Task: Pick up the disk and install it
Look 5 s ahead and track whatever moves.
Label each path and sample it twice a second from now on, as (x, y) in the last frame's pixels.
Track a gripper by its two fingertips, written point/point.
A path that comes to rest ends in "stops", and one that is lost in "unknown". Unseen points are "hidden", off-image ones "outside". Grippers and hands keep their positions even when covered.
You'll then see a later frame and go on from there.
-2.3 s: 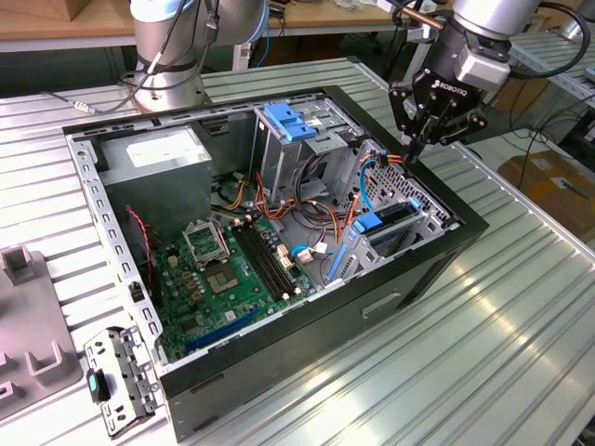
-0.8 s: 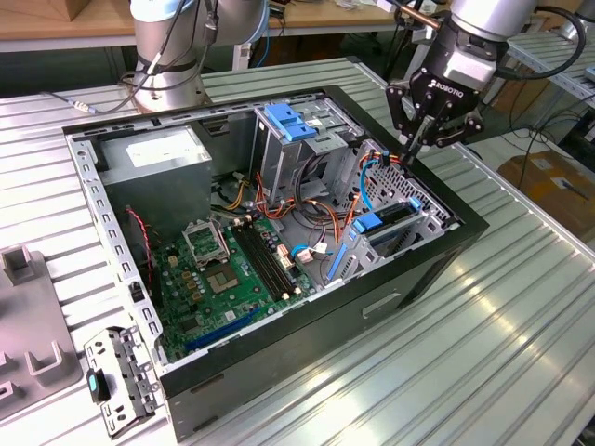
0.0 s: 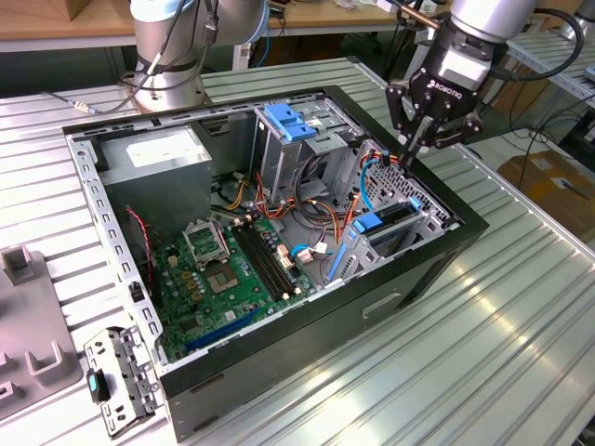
black power connector with coloured wires: (398, 161) (398, 162) (398, 162) (397, 164) (395, 165) (395, 167) (396, 169) stops
gripper: (403, 157)/(408, 159) (404, 159)/(408, 161) (404, 159)/(408, 162) (403, 160)/(407, 162) (400, 161)/(404, 163) (399, 162)/(404, 165) (402, 166)/(406, 169) stops

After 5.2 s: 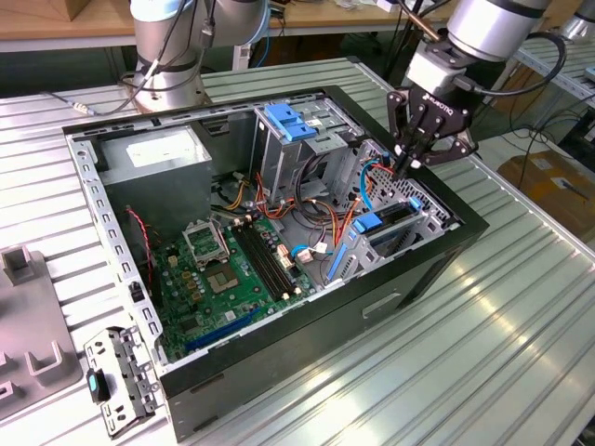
black power connector with coloured wires: (393, 173) (394, 175) (393, 177) (390, 179) (388, 181) (388, 184) stops
gripper: (400, 169)/(403, 172) (402, 172)/(405, 175) (402, 174)/(405, 177) (396, 177)/(400, 180) (394, 180)/(398, 183) (395, 183)/(399, 186) stops

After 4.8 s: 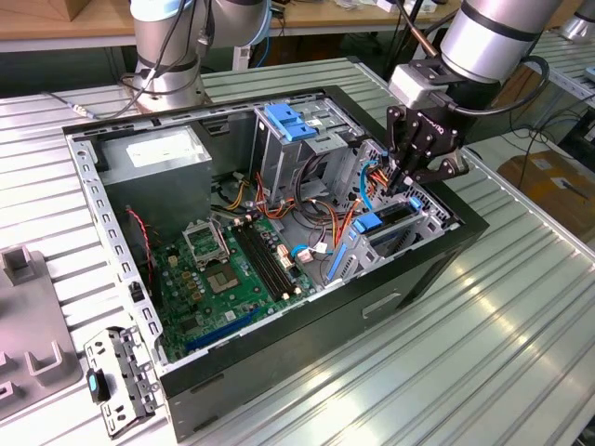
black power connector with coloured wires: (388, 187) (388, 186) (388, 186) (390, 188) (392, 190) (394, 193) (395, 195) stops
gripper: (396, 185)/(399, 188) (396, 185)/(399, 188) (397, 183)/(399, 187) (398, 183)/(401, 187) (400, 187)/(403, 190) (402, 193)/(405, 196) stops

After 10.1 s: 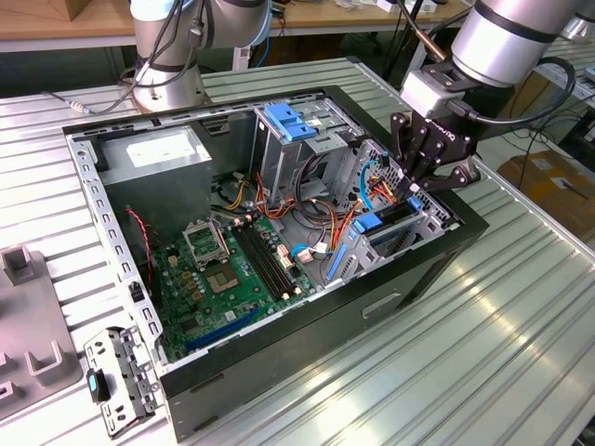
gripper: (403, 194)/(403, 194) (403, 194)/(403, 194) (406, 188)/(407, 188) (412, 179)/(412, 179) (412, 177)/(412, 178) (407, 177)/(407, 177) (403, 173)/(404, 174) (396, 166)/(396, 166) (388, 158)/(388, 158) (389, 154)/(389, 154) (388, 152)/(389, 152)

